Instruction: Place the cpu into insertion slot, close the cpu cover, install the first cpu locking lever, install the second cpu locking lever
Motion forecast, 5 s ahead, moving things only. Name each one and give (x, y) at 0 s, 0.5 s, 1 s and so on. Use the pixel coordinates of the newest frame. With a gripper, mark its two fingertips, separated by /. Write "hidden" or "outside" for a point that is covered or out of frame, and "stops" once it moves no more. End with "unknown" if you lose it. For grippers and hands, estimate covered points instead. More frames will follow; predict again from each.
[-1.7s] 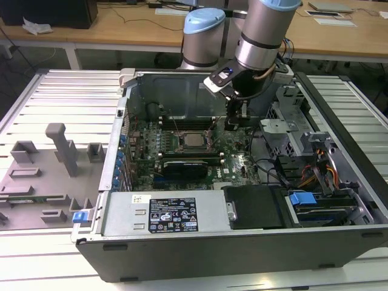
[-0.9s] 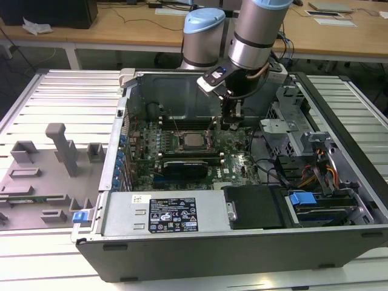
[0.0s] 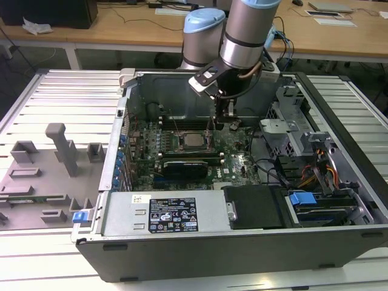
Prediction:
metal CPU socket cover: (208, 130) (202, 134) (196, 138) (194, 140) stops
gripper: (218, 128)/(218, 128) (214, 128)/(214, 128) (214, 128)/(214, 128) (208, 130)/(208, 130) (203, 133)/(203, 132) (199, 134)/(199, 134) (195, 136)/(195, 135) stops

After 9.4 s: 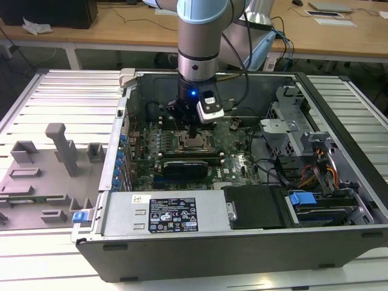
gripper: (193, 136)/(193, 136) (194, 136)/(193, 136) (194, 136)/(193, 136) (193, 137)/(193, 137) (192, 137)/(191, 137) (189, 138)/(189, 138) (186, 139)/(186, 139) stops

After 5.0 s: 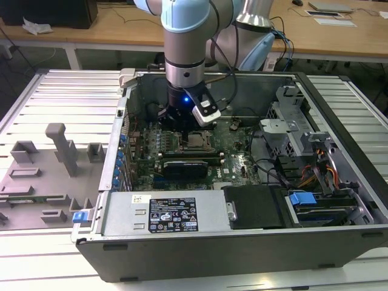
gripper: (186, 141)/(186, 141) (186, 139)/(186, 139) (184, 139)/(184, 139) (184, 141)/(184, 141) (185, 141)/(185, 141) (186, 140)/(185, 140) (186, 138)/(186, 138) (188, 137)/(188, 137) (194, 137)/(194, 137) (195, 132)/(195, 132) (195, 130)/(195, 130)

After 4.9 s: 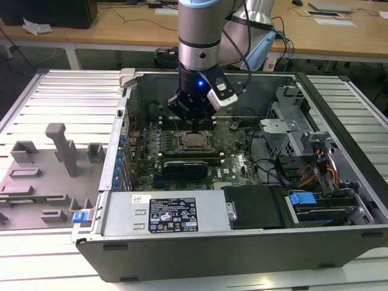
gripper: (195, 130)/(195, 130) (195, 130)/(195, 130) (195, 130)/(195, 130) (195, 130)/(195, 130) (195, 130)/(195, 130) (191, 129)/(190, 129) (184, 129)/(184, 129) (177, 128)/(177, 128) (172, 128)/(172, 128) (170, 127)/(169, 127) (171, 123)/(171, 123)

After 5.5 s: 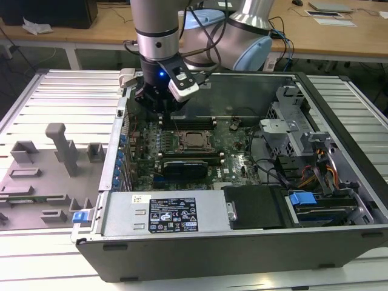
metal CPU locking lever: (175, 122) (175, 122) (175, 122) (175, 122) (178, 122) (180, 122) (183, 122) (186, 123) (189, 125) stops
gripper: (168, 123)/(168, 123) (167, 122)/(167, 122) (167, 118)/(166, 118) (167, 115)/(167, 115) (167, 115)/(167, 115) (175, 116)/(175, 116) (182, 117)/(181, 117) (189, 118)/(188, 118) (191, 119)/(191, 119) (192, 119)/(192, 119) (196, 119)/(195, 119)

